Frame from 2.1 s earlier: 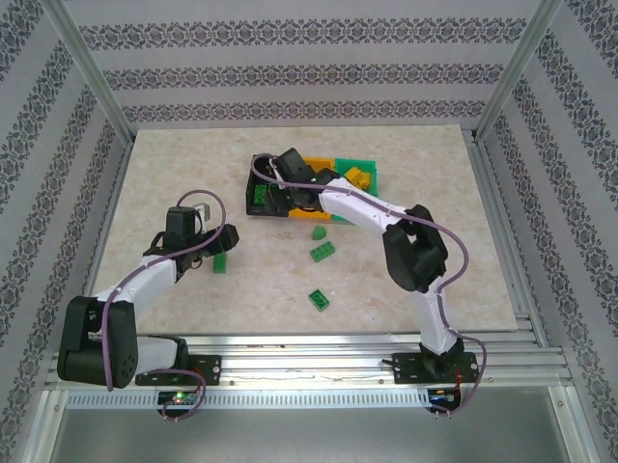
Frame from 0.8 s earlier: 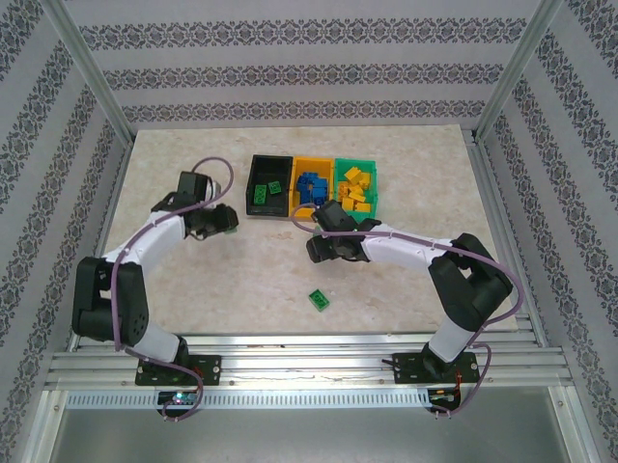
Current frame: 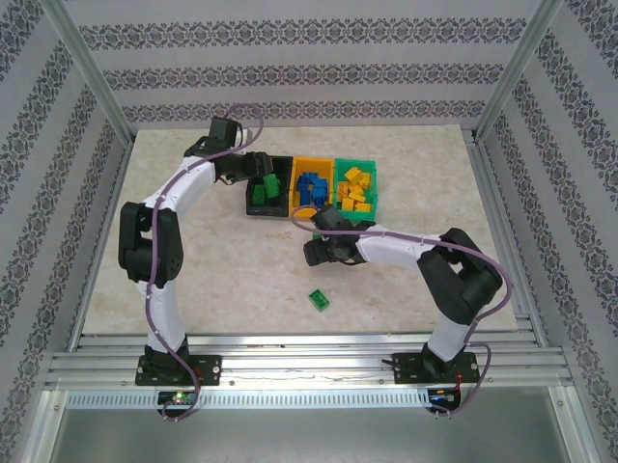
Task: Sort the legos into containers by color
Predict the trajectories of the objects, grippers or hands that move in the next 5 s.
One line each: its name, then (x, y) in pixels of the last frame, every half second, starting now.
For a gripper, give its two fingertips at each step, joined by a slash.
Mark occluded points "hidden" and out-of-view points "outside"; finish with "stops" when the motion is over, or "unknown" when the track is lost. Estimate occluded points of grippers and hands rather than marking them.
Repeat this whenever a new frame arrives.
long green lego brick: (271, 185) (278, 193) stops
long green lego brick: hidden (323, 253) hidden hidden hidden hidden (270, 182) stops
robot's left gripper: (250, 172)/(267, 168) (244, 189)/(263, 185) (239, 207)/(257, 203) (234, 222)/(252, 219) (229, 223)/(248, 221) (229, 232)/(250, 230) (264, 258)/(283, 260) (261, 259)/(283, 260) (261, 246)/(282, 245) (256, 242)/(277, 241) (255, 239)/(277, 238)
robot's right gripper: (313, 253)/(338, 247) (306, 249)/(331, 242) (310, 253)/(325, 247) (300, 240)/(316, 234) (269, 179)/(285, 175) (263, 179)/(285, 174) (286, 196)/(310, 190) (305, 256)/(327, 246) (306, 294)/(325, 281) (308, 308)/(327, 295) (318, 303)/(326, 297)

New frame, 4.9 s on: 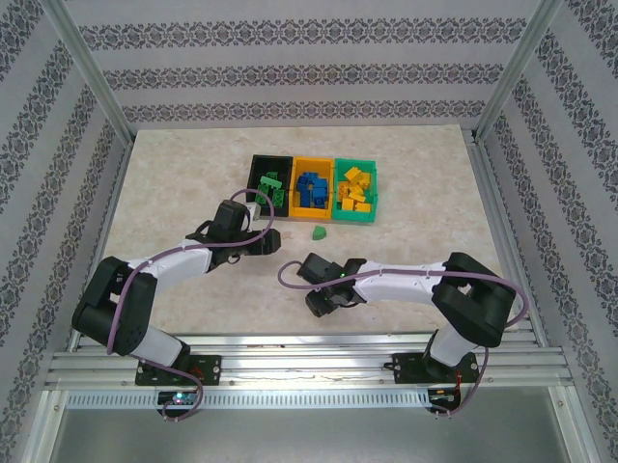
robot's left gripper: (255, 240)/(276, 239) (253, 235)/(273, 233) (246, 250)/(265, 245) (246, 254)/(265, 250) (245, 254)/(263, 249) (251, 256)/(269, 251) (277, 242)/(294, 240) (288, 231)/(309, 232) (309, 231)/(328, 235) (312, 236)/(320, 238) (298, 221)/(308, 223)
robot's right gripper: (316, 305)/(327, 297) (305, 286)/(313, 281) (274, 199)/(282, 196) (257, 167)/(264, 165) (265, 175)/(283, 170) (291, 196)/(310, 190) (328, 224)/(347, 219) (345, 238)/(364, 233) (364, 229)/(384, 229) stops

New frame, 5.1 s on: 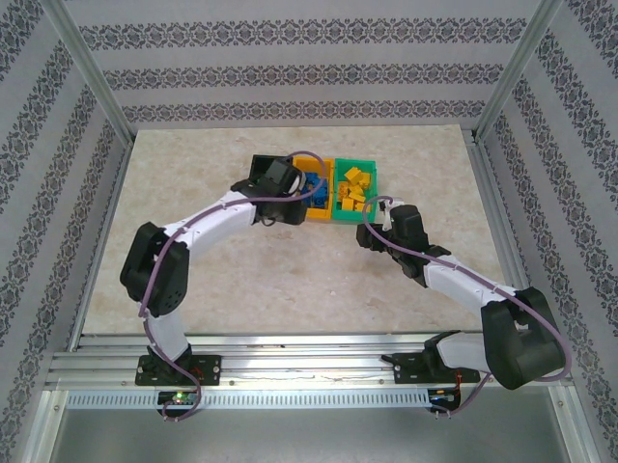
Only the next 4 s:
robot's left gripper: (290, 211)/(299, 214) (262, 164)/(278, 166) (256, 185)/(277, 188) (214, 206)/(239, 206) (174, 223)/(208, 216) (165, 230)/(199, 222) (173, 219)/(207, 215) stops
robot's right gripper: (361, 228)/(381, 228) (360, 227)/(379, 227) (359, 227)/(378, 227) (370, 218)/(391, 219) (422, 213)/(454, 227) (424, 221)/(457, 232) (409, 214)/(442, 218) (404, 208)/(437, 210) (404, 209)/(437, 211)

